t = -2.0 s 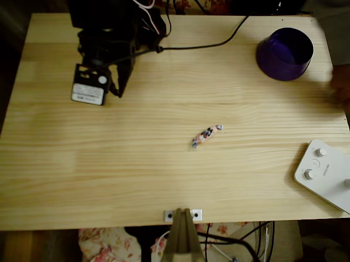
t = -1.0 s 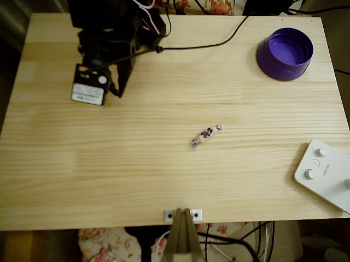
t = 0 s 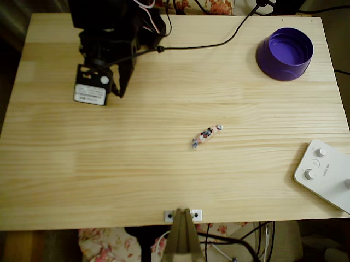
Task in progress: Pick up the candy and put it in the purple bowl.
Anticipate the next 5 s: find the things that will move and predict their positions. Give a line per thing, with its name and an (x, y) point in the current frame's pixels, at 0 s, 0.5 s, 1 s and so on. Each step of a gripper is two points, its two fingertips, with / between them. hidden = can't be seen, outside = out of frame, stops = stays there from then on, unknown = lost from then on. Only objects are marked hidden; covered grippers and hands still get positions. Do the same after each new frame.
gripper: (121, 98)/(121, 97) (121, 98)/(121, 97) (118, 98)/(118, 98) (115, 104)/(114, 104) (122, 134)/(121, 134) (147, 129)/(147, 130) (182, 122)/(182, 123) (193, 115)/(194, 116) (205, 122)/(214, 131) (215, 125)/(225, 135) (201, 129)/(211, 140)

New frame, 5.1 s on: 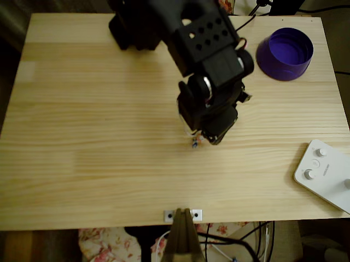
wrapped candy: (207, 135) (207, 135) (207, 136) (204, 132) (211, 103) (245, 48) (287, 23) (305, 27) (309, 35) (295, 52) (291, 56)
gripper: (199, 130)/(210, 142) (199, 131)/(212, 146) (201, 134)/(212, 147) (200, 132)/(204, 138) (200, 112)/(202, 119) (242, 41)/(245, 48) (284, 25)/(289, 30) (310, 21)/(315, 27) (321, 19)/(325, 26) (316, 23)/(327, 35) (278, 45)/(278, 45)

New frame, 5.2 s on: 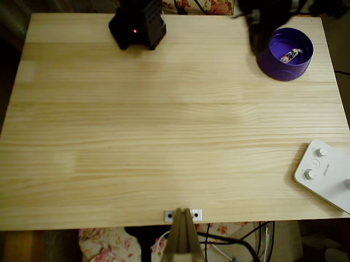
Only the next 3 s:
gripper: (252, 55)/(252, 55) (142, 105)/(141, 105) (117, 101)/(116, 101) (118, 103)/(117, 103) stops

